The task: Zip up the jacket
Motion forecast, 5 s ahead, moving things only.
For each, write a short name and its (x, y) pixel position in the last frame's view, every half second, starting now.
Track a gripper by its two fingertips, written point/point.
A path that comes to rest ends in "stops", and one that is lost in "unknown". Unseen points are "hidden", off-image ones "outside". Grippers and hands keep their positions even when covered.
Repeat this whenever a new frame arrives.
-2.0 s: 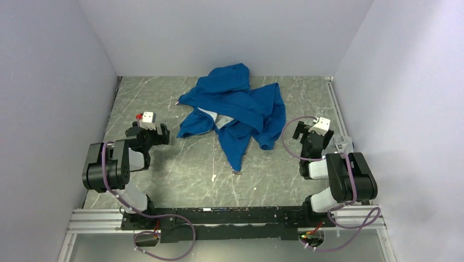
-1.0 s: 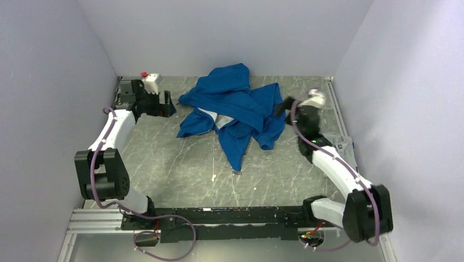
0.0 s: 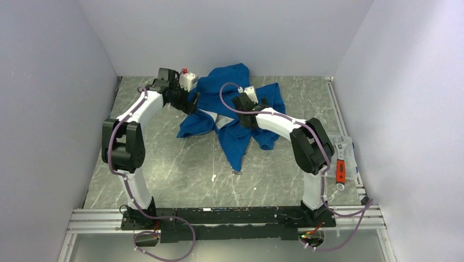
blue jacket with grey lining: (236, 112) (235, 111) (236, 112) (236, 114) (235, 115) (227, 110) (221, 110) (218, 108) (216, 107) stops
robot's left gripper: (181, 103)/(196, 112) (185, 101)/(198, 111) (203, 87)/(213, 102) (226, 76)/(234, 97) (227, 82)/(227, 82) (196, 67)/(196, 67) (195, 66)/(195, 66) (191, 62)/(191, 62) (185, 55)/(185, 55) stops
robot's right gripper: (251, 122)/(267, 117) (256, 87)/(257, 87) (256, 83)/(257, 82) (247, 77)/(247, 77) (241, 81)/(248, 78) (251, 105)/(273, 100) (214, 136)/(232, 126) (208, 111)/(211, 109) (260, 72)/(266, 72) (200, 145)/(214, 126) (191, 123)/(198, 115)

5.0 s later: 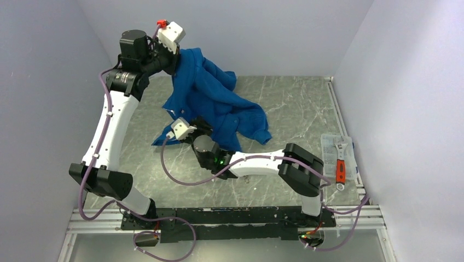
blue jacket with grey lining: (212, 106) (206, 111) (216, 122) (216, 122) (216, 122) (216, 122) (215, 121) (213, 124) (211, 124) (216, 117) (233, 101)
robot's left gripper: (184, 57)/(184, 57) (179, 55)/(185, 60) (182, 69)/(198, 84) (178, 102)/(186, 120) (188, 109)/(188, 128) (191, 98)/(191, 98) (193, 78)/(193, 78) (196, 79)/(196, 79) (197, 73)/(197, 73) (194, 57)/(194, 57) (212, 30)/(212, 30)
robot's right gripper: (191, 121)/(198, 115) (232, 83)/(232, 83) (252, 75)/(252, 75) (233, 115)/(242, 109) (238, 126)/(254, 118) (240, 127)/(257, 118) (226, 113)/(247, 102) (217, 116)/(237, 103) (209, 108)/(218, 102) (236, 77)/(236, 77) (267, 43)/(268, 43)

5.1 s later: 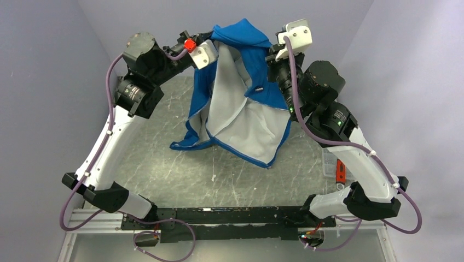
blue jacket with grey lining: (238, 97) (244, 106) (251, 115) (255, 120) (255, 117) (252, 110) (238, 122) (229, 129) (231, 129) (231, 134) (228, 132)
robot's left gripper: (215, 31)/(215, 32) (197, 68)/(212, 92) (208, 119)/(214, 141) (219, 118)/(225, 138) (221, 100)/(221, 100) (202, 40)/(202, 40) (156, 51)/(156, 51) (174, 61)/(174, 61) (168, 56)/(183, 75) (192, 81)/(205, 101) (178, 68)/(196, 82)
robot's right gripper: (271, 44)/(271, 44) (282, 53)/(283, 53) (286, 53)/(286, 52) (286, 54)/(286, 54) (296, 58)/(297, 58) (302, 59)/(302, 59) (300, 63)/(301, 63) (282, 69)/(282, 69) (276, 87)/(299, 88) (295, 130)/(318, 136) (280, 90)/(302, 96)

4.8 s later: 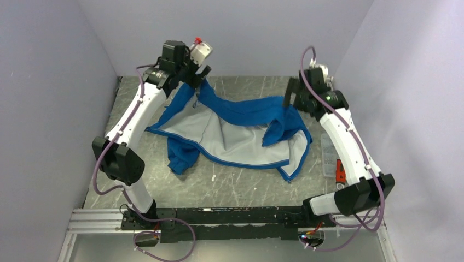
blue jacket with grey lining: (229, 132) (227, 132) (227, 132) (227, 132) (226, 131) (225, 131) (224, 130) (223, 129) stops
robot's left gripper: (182, 63)/(199, 78) (181, 65)/(200, 79) (184, 78)/(202, 92) (181, 78)/(199, 93) (183, 79)/(199, 95) (205, 100)/(216, 122) (212, 127)/(223, 149) (223, 125)/(236, 145) (229, 133)/(230, 133) (221, 129)/(221, 129) (226, 143)/(226, 143)
robot's right gripper: (289, 104)/(312, 110) (276, 92)/(298, 98) (287, 148)/(308, 157) (289, 157)/(306, 167) (293, 151)/(293, 151) (252, 132)/(252, 132) (237, 123)/(238, 123) (235, 123)/(236, 124) (235, 118)/(242, 122) (243, 123)/(261, 124) (231, 132)/(244, 116)

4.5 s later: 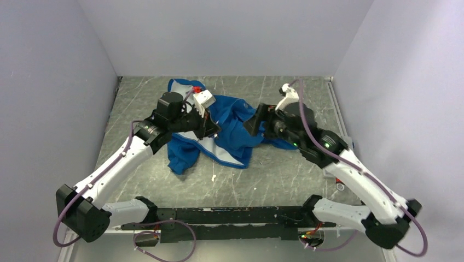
robot's left gripper: (221, 129)/(221, 129) (226, 143)/(226, 143) (218, 141)/(218, 141) (216, 143)/(216, 143) (216, 144)/(216, 144) (208, 133)/(213, 147) (190, 120)/(204, 136) (181, 134)/(198, 146) (188, 143)/(199, 160) (188, 140)/(199, 154) (194, 147)/(196, 150)
robot's right gripper: (243, 123)/(261, 124) (231, 133)/(244, 117) (230, 137)/(238, 118) (219, 126)/(223, 115) (214, 136)/(216, 127) (214, 137)/(214, 137) (203, 136)/(204, 136) (209, 149)/(209, 149) (207, 155)/(207, 155) stops

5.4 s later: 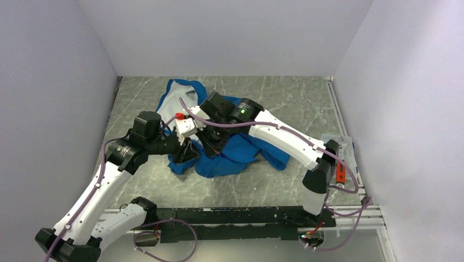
robot's left gripper: (198, 150)/(200, 155) (197, 147)/(200, 157) (200, 157)/(200, 157) (202, 159)/(202, 161) (205, 150)/(205, 150) (209, 149)/(209, 149) (209, 150)/(209, 150) (208, 148)/(208, 148) (209, 148)/(209, 148) (207, 142)/(209, 156) (206, 152)/(207, 167)
robot's right gripper: (207, 157)/(207, 156) (209, 157)/(209, 156) (211, 159)/(211, 159) (213, 158)/(213, 158) (217, 162)/(218, 160) (216, 155)/(224, 133) (215, 152)/(218, 130) (209, 158)/(207, 140) (205, 154)/(204, 152) (212, 144)/(212, 143) (227, 167)/(228, 167)

